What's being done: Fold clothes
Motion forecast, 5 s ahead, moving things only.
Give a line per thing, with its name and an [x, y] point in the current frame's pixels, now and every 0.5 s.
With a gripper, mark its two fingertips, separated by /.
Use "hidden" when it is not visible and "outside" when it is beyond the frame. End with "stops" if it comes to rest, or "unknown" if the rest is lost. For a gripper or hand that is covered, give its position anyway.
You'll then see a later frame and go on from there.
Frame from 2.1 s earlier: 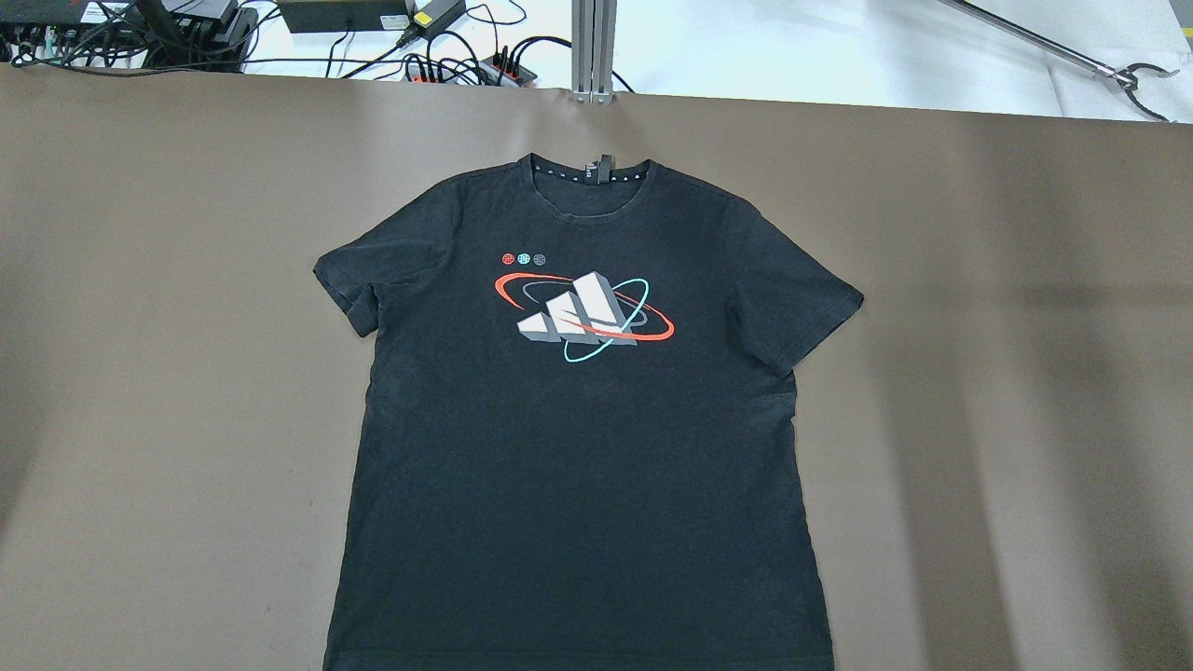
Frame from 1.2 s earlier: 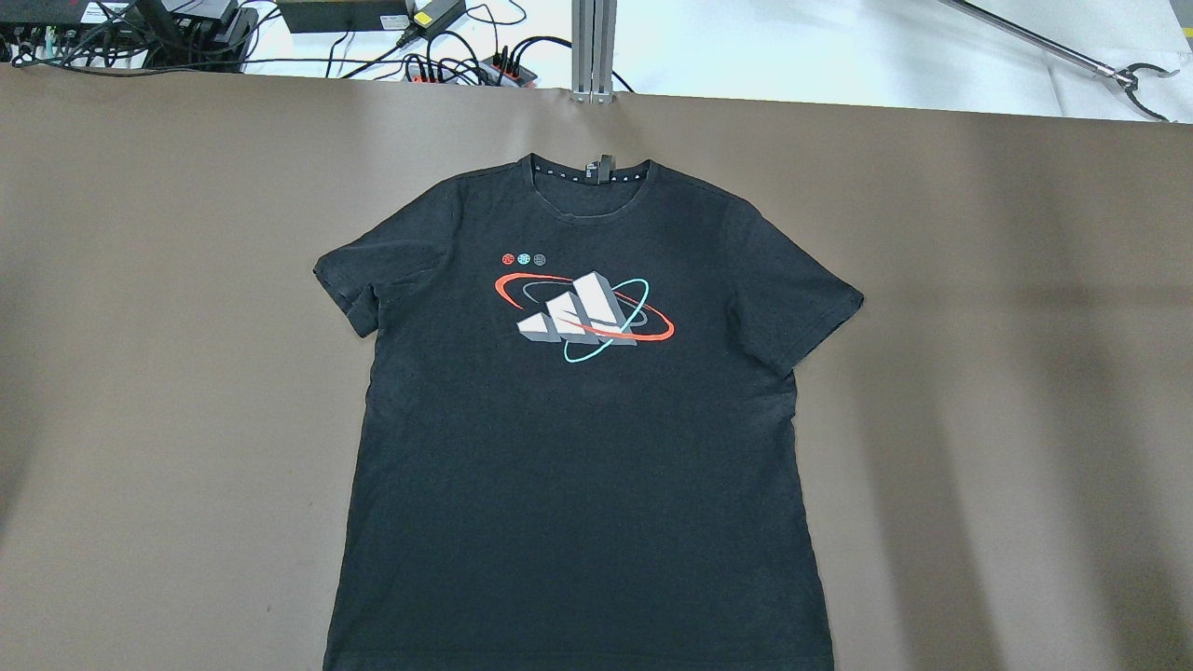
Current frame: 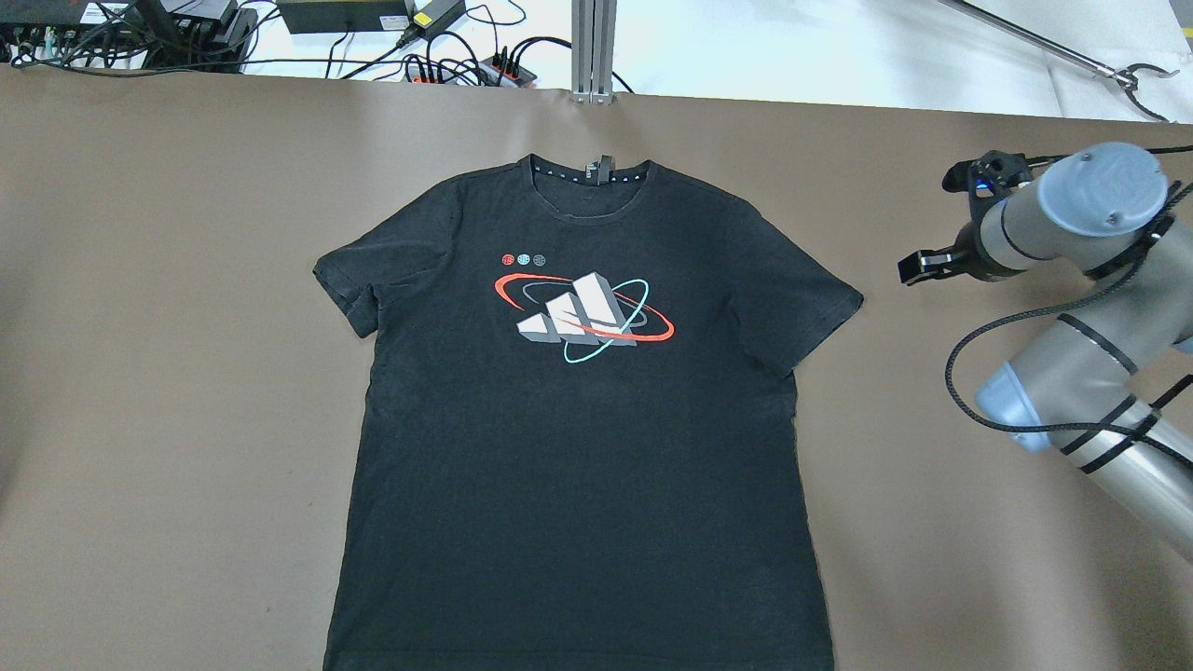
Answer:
robot's left gripper: outside outside outside outside outside outside outside outside outside outside [120, 220]/[167, 234]
robot's right gripper: [911, 272]/[972, 263] [861, 287]/[916, 284] [850, 295]/[898, 295] [846, 298]/[876, 298] [842, 286]/[843, 286] [755, 304]/[756, 304] [717, 279]/[718, 279] [700, 275]/[700, 275] [685, 285]/[687, 286] [663, 281]/[692, 285] [642, 281]/[702, 289]

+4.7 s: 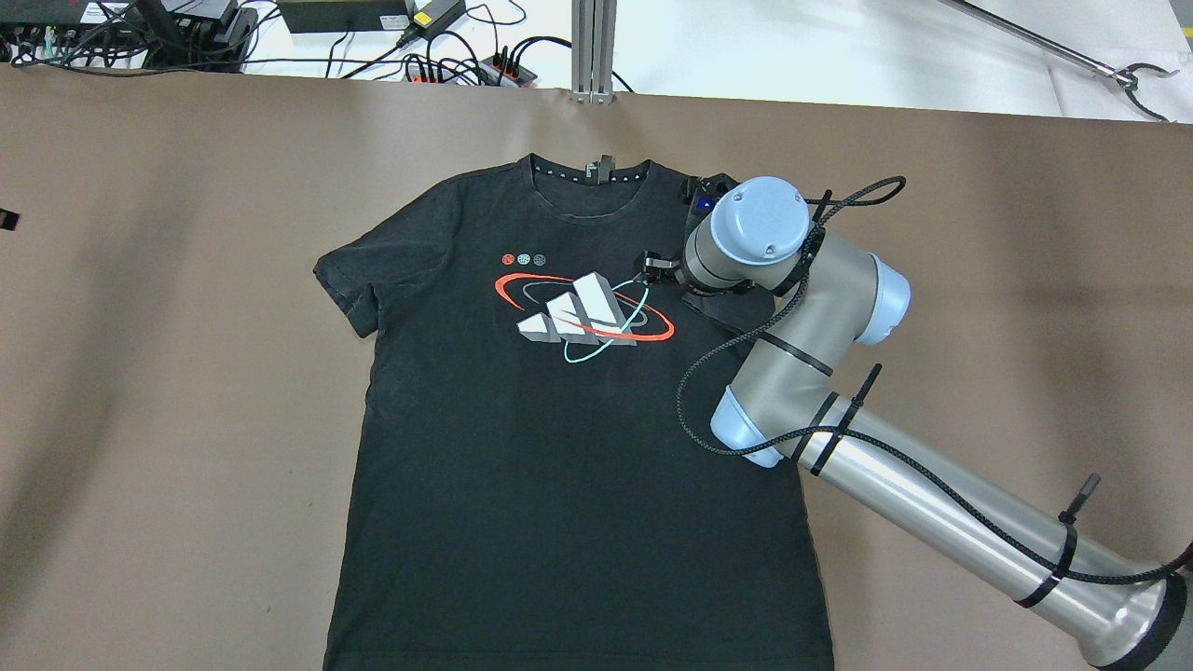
robot's left gripper: outside/[27, 222] [197, 240]/[238, 250] [269, 250]/[296, 255] [310, 257]/[333, 261] [329, 269]/[339, 271] [351, 255]/[353, 255] [438, 246]/[440, 246] [499, 234]/[500, 234] [523, 221]/[525, 221] [532, 217]/[536, 217] [485, 257]/[529, 250]
robot's right gripper: [648, 278]/[703, 285] [640, 290]/[699, 297] [643, 294]/[702, 301] [641, 294]/[701, 301] [640, 293]/[700, 300] [639, 293]/[699, 300] [654, 301]/[714, 308] [661, 305]/[721, 311] [666, 307]/[726, 314] [674, 312]/[734, 318] [664, 321]/[723, 332]

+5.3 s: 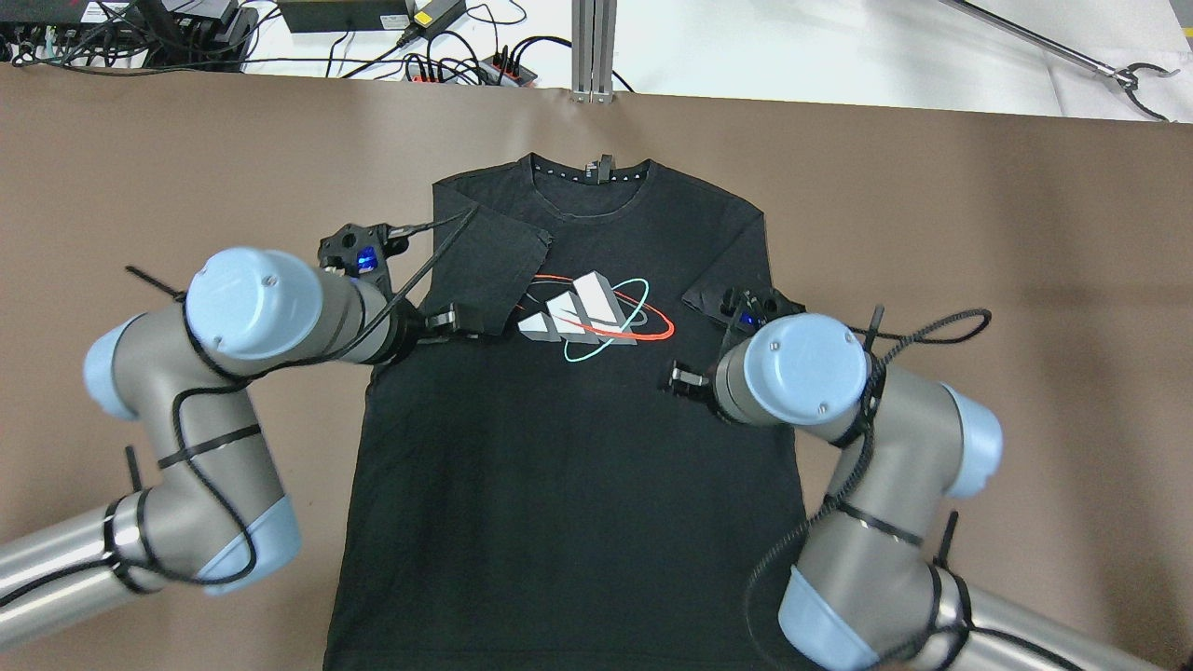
robot's left gripper: [413, 344]/[476, 330] [367, 420]/[432, 402] [370, 433]/[435, 415] [372, 436]/[437, 417] [374, 438]/[439, 420] [383, 470]/[447, 448] [335, 573]/[399, 549] [315, 649]/[358, 632] outside/[346, 660] outside/[340, 669] outside
robot's right gripper: [676, 382]/[740, 400] [719, 538]/[777, 570] [791, 630]/[840, 654] [798, 644]/[843, 663] [804, 649]/[836, 660] outside outside outside outside stops

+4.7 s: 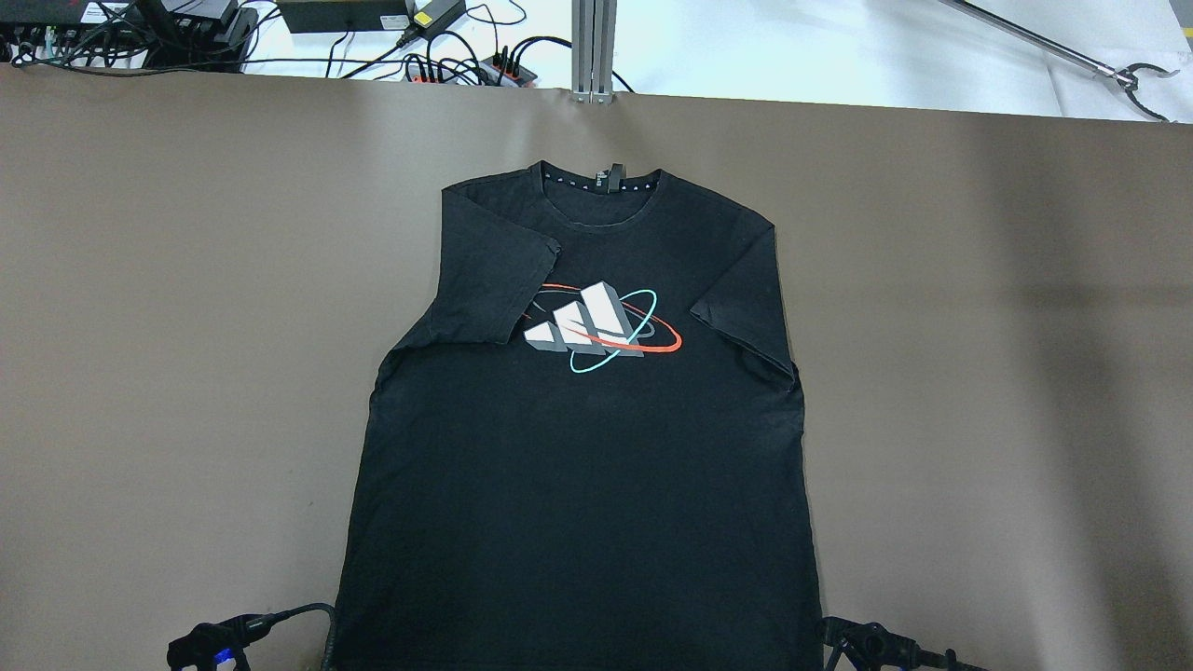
black printed T-shirt: [589, 432] [589, 431] [592, 403] [594, 375] [587, 340] [589, 323] [588, 308] [590, 302] [591, 293] stops
robot's left gripper: outside outside [334, 638]/[335, 638] [346, 468]/[347, 468] [309, 356]/[310, 355] [339, 296]/[340, 295] [353, 246]/[354, 245] [372, 230]/[373, 229] [389, 192]/[390, 192] [392, 174]/[395, 173] [352, 159]/[392, 145]
robot's right gripper: outside outside [801, 642]/[801, 642] [797, 451]/[797, 451] [832, 329]/[832, 329] [826, 263]/[826, 263] [802, 216]/[803, 216] [803, 213]/[803, 213] [803, 213]/[803, 213] [802, 207]/[804, 207] [769, 183]/[819, 196]

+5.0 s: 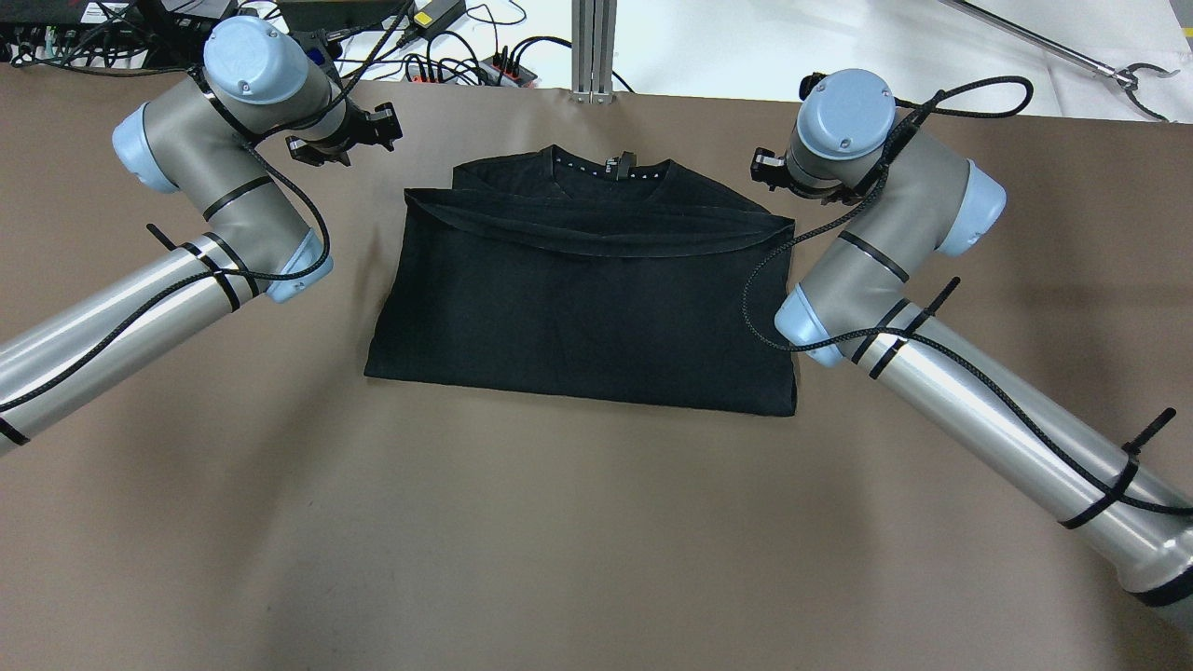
black printed T-shirt: [591, 291] [591, 291] [591, 291] [591, 291] [591, 291] [593, 293] [608, 347] [619, 413] [630, 479] [634, 499] [634, 499]
robot's left gripper: [353, 159]/[392, 146] [350, 156]/[390, 142] [351, 154]/[392, 139] [353, 153]/[394, 138] [352, 154]/[393, 139] [350, 154]/[392, 139] [352, 154]/[393, 139] [360, 158]/[401, 142] [396, 193]/[437, 174] [402, 311]/[444, 291] [382, 407]/[420, 387]
robot's right gripper: [771, 182]/[819, 195] [744, 308]/[803, 325] [746, 360]/[803, 376] [751, 383]/[802, 402] [758, 393]/[793, 408] [776, 406]/[778, 407] [752, 510]/[755, 511] outside outside [688, 559]/[761, 589] [691, 468]/[759, 499]

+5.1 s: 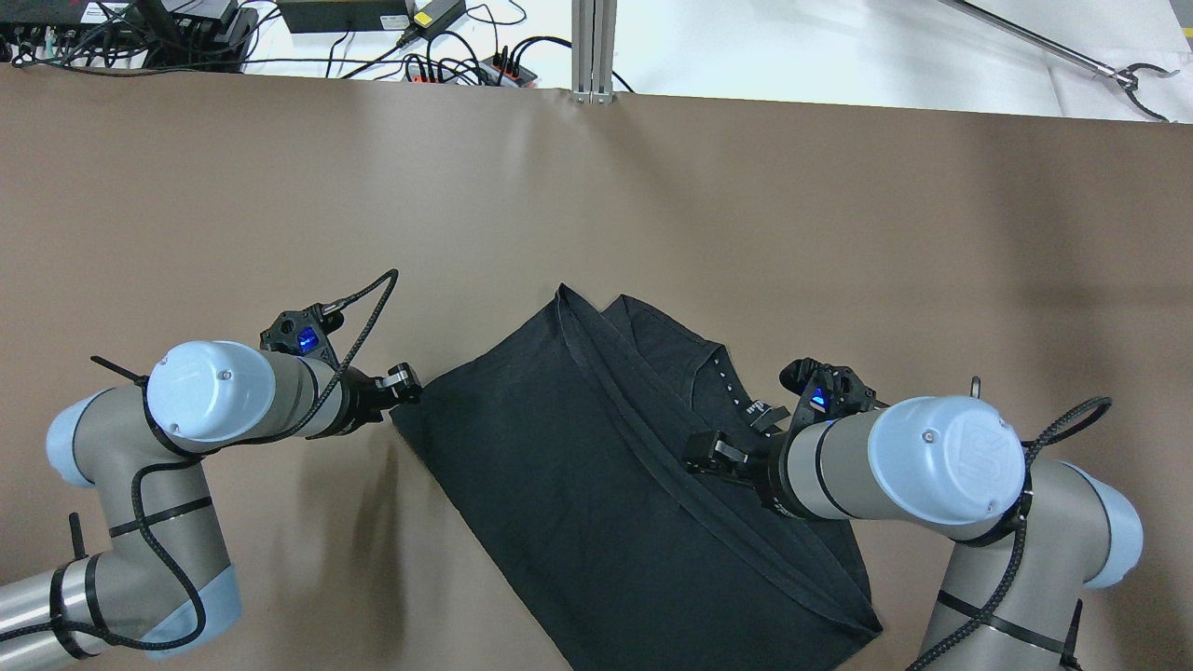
black printed T-shirt: [634, 499] [634, 499] [634, 499] [634, 499] [629, 495] [609, 470] [590, 429] [581, 389] [578, 375] stops
robot's left gripper: [383, 413]/[418, 395] [386, 430]/[419, 414] [388, 433]/[419, 418] [394, 431]/[418, 419] [404, 418]/[404, 418] [378, 355]/[378, 355] [457, 215]/[457, 215] [506, 156]/[507, 155] [466, 161]/[508, 144] [423, 167]/[477, 143] [416, 167]/[469, 143]
robot's right gripper: [692, 462]/[760, 494] [695, 455]/[762, 487] [699, 453]/[767, 486] [709, 449]/[776, 483] [713, 446]/[780, 479] [717, 440]/[783, 474] [724, 431]/[790, 466] [725, 429]/[791, 463] [687, 406]/[754, 436] [620, 452]/[677, 446] [599, 496]/[628, 484]

